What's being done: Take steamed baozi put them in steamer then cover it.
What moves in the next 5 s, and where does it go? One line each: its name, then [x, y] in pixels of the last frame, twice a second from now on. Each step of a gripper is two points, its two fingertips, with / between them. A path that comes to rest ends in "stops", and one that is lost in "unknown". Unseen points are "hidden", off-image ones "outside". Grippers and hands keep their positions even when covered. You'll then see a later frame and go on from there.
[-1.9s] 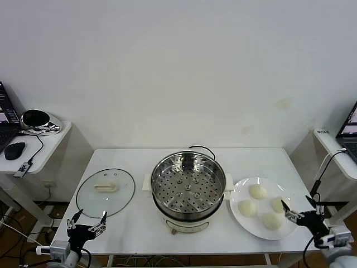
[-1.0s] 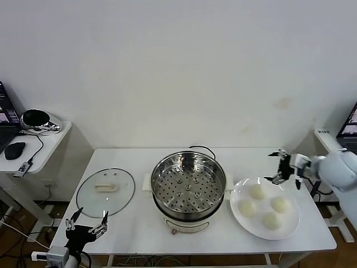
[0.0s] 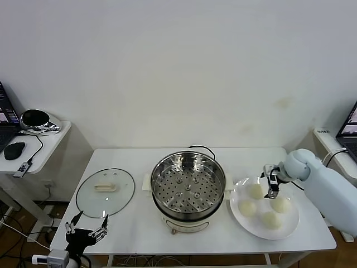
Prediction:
white baozi: [257, 192] [257, 192] [257, 191] [257, 186] [243, 155] [223, 157] [202, 160] [182, 162] [183, 164] [183, 166] [183, 169]
robot's left gripper: [84, 210]/[109, 213] [85, 212]/[110, 215] [86, 213]/[110, 217] [89, 214]/[113, 218] [88, 212]/[113, 216] [86, 214]/[110, 217] [84, 216]/[109, 219] stops
robot's right gripper: [258, 179]/[261, 198] [258, 182]/[261, 200] [258, 184]/[260, 197] [256, 172]/[257, 185] [231, 137]/[235, 149] [190, 136]/[201, 146] [177, 150]/[190, 156] [176, 162]/[190, 166] [175, 165]/[189, 169] [170, 154]/[189, 163] [208, 129]/[219, 148]

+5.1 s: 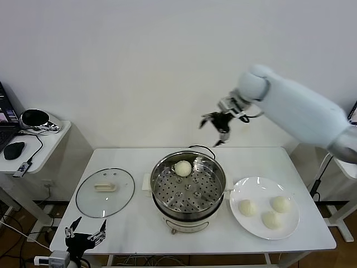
white baozi: [247, 208] [247, 208] [247, 208] [247, 208] [248, 204] [249, 198] [250, 191] [234, 188] [206, 186] [178, 184] [167, 186]
robot's left gripper: [83, 215]/[107, 218] [85, 216]/[110, 219] [84, 218]/[109, 221] [85, 221]/[110, 224] [87, 222]/[111, 225] [86, 222]/[110, 225] [89, 219]/[113, 222] [86, 215]/[111, 218] [84, 212]/[109, 215] [84, 212]/[110, 214] [87, 212]/[112, 214]
robot's right gripper: [221, 131]/[230, 150] [254, 160]/[259, 180] [255, 186]/[260, 206] [250, 196]/[255, 216] [246, 198]/[251, 218] [246, 200]/[249, 215] [250, 187]/[252, 201] [227, 156]/[230, 171] [186, 159]/[188, 174] [167, 175]/[168, 189] [165, 178]/[167, 195]

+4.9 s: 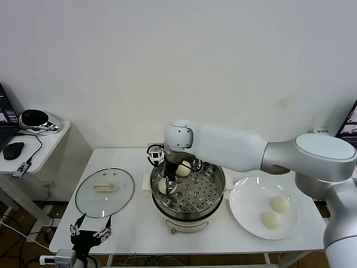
white baozi: [272, 221] [272, 221] [272, 221] [272, 221] [272, 221] [272, 221] [268, 207] [264, 192] [247, 165] [206, 150] [191, 172]
robot's left gripper: [87, 212]/[112, 214] [89, 210]/[114, 213] [94, 211]/[118, 215] [97, 214]/[121, 218] [96, 218]/[120, 222] [97, 219]/[121, 223] [98, 219]/[122, 223] [98, 218]/[122, 221] [94, 215]/[119, 218] [91, 215]/[116, 217] [91, 215]/[116, 216]
robot's right gripper: [165, 179]/[166, 194] [179, 162]/[183, 182] [239, 164]/[246, 185] [268, 193]/[277, 214] [271, 206]/[280, 226] [268, 210]/[277, 231] [269, 212]/[275, 227] [266, 193]/[271, 207] [235, 150]/[242, 164] [192, 150]/[205, 160] [183, 176]/[199, 179]

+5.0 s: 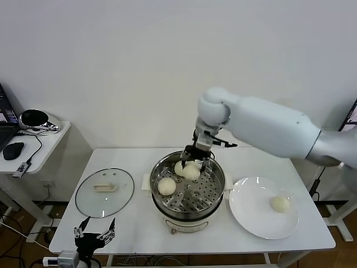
white baozi: [191, 171] [188, 187] [186, 200] [186, 204] stops
robot's left gripper: [91, 215]/[116, 216] [91, 215]/[116, 217] [91, 215]/[116, 217] [91, 215]/[115, 217] [93, 212]/[117, 214] [97, 214]/[121, 217] [99, 216]/[122, 219] [99, 218]/[122, 221] stops
robot's right gripper: [183, 175]/[199, 178] [180, 193]/[196, 191] [176, 205]/[192, 202] [175, 206]/[196, 205] [186, 170]/[208, 181] [246, 161]/[257, 181] [272, 184]/[279, 205] [276, 193]/[282, 212] [275, 192]/[281, 212] [276, 194]/[282, 213] [276, 195]/[281, 210]

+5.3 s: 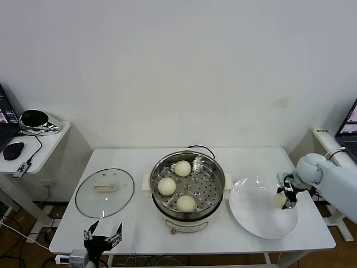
white baozi: [281, 200] [266, 180] [230, 158] [205, 163] [200, 177] [203, 181] stops
robot's left gripper: [100, 219]/[123, 221] [98, 214]/[122, 217] [93, 209]/[117, 212] [92, 208]/[116, 210] [92, 207]/[117, 209] [95, 207]/[119, 209] [91, 196]/[116, 197] [99, 192]/[123, 193] [99, 187]/[122, 191] [95, 177]/[117, 186] [97, 165]/[111, 178]
robot's right gripper: [278, 192]/[282, 207] [262, 171]/[265, 185] [222, 148]/[226, 163] [197, 158]/[200, 173] [197, 173]/[202, 187] [200, 173]/[205, 188] [204, 159]/[208, 179] [221, 115]/[211, 135] [245, 119]/[226, 127] [285, 168]/[266, 166] [298, 180]/[278, 175]

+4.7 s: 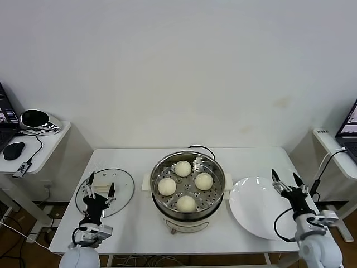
glass lid with cream handle: [105, 193] [105, 193] [105, 193] [105, 193] [105, 193] [105, 193] [105, 193] [105, 193] [103, 192] [97, 191] [89, 188]
robot's left gripper: [96, 170]/[115, 181] [98, 168]/[108, 181] [97, 173]/[102, 186] [96, 177]/[100, 190] [99, 175]/[103, 189] [100, 171]/[104, 184] [98, 166]/[103, 179] [99, 165]/[104, 177] [101, 170]/[103, 176] [95, 176]/[95, 177] [82, 171]/[82, 172]
robot's right gripper: [294, 174]/[275, 170] [298, 182]/[278, 177] [297, 184]/[277, 179] [296, 186]/[277, 180] [296, 187]/[277, 182] [297, 190]/[277, 184] [296, 191]/[277, 186] [297, 193]/[277, 187] [298, 193]/[279, 187] [299, 192]/[280, 186] [300, 188]/[280, 182]

